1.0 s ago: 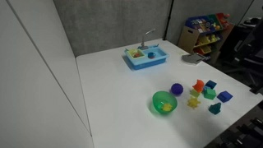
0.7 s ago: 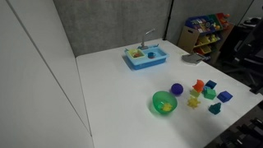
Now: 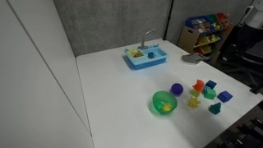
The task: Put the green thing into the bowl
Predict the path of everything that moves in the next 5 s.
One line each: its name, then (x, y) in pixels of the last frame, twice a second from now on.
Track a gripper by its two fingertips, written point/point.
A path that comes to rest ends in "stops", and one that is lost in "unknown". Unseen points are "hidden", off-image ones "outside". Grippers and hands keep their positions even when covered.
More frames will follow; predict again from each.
dark green toy: (215, 109) (215, 109) (215, 109) (215, 109) (215, 109) (215, 109) (215, 109) (215, 109) (214, 107) (214, 104) (209, 100)
gripper: (238, 57)/(224, 63) (233, 69)/(221, 74) (243, 82)/(231, 87) (242, 89)/(232, 93) (241, 90)/(231, 95) (235, 94)/(227, 100) (229, 99)/(223, 106) (224, 101)/(218, 107) (218, 104)/(214, 109) (216, 103)/(213, 107) (210, 98)/(207, 101)

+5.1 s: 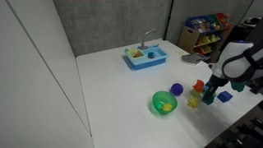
dark green toy: (208, 99) (202, 92) (200, 90) (194, 91) (181, 92) (171, 95) (164, 99) (161, 100) stops
gripper: (209, 97)/(206, 100) (203, 89)/(200, 92) (202, 88)/(199, 91) (197, 90)/(194, 93) (182, 89)/(180, 93) (171, 92)/(169, 95) (168, 96)/(165, 101) (168, 93)/(163, 101) (174, 84)/(169, 92) (192, 71)/(185, 78) (218, 53)/(207, 58)

